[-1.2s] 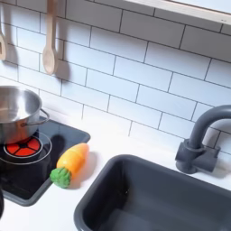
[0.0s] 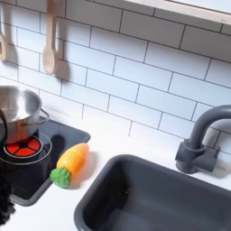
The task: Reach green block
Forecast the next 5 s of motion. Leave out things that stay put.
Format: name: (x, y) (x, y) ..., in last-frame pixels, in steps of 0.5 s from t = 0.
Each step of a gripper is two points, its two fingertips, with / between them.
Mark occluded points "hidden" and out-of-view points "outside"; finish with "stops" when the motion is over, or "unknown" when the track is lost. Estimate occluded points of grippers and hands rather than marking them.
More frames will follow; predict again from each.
black robot gripper: outside outside (4, 143)/(0, 141) (3, 136)/(0, 134) (2, 130)/(0, 128) (1, 134)/(0, 132) (2, 141)/(0, 139) outside outside (1, 163)/(0, 161) (4, 174)/(0, 170)

